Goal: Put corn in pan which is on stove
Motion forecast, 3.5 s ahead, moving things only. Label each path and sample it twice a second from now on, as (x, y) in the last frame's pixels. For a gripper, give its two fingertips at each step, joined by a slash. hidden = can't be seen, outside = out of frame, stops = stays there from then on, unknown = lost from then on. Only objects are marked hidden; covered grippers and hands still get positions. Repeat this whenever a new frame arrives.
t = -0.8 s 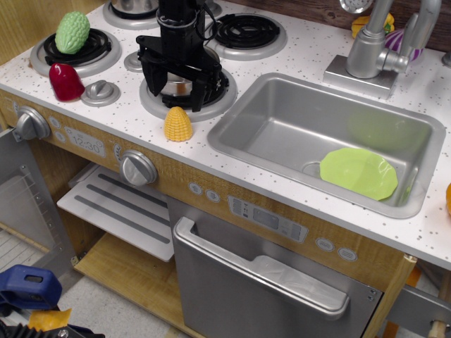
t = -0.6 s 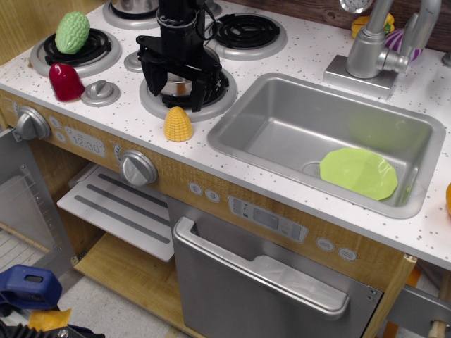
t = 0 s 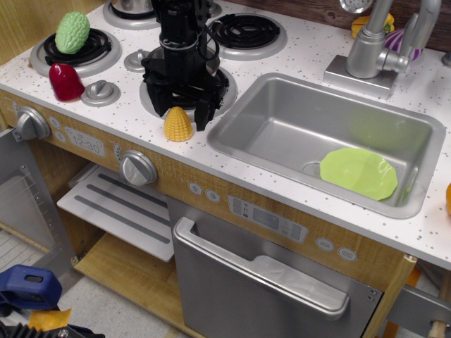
yellow toy corn: (178, 125) (178, 125) (170, 109) (158, 82) (160, 46) (170, 58) (174, 68) (178, 76)
black robot gripper: (161, 115)/(200, 130) (161, 121)/(198, 134) (154, 108)/(185, 120) (142, 80)/(171, 94) (144, 42)/(171, 60) (154, 53)/(177, 69) (152, 50)/(177, 69) (149, 48)/(176, 69)

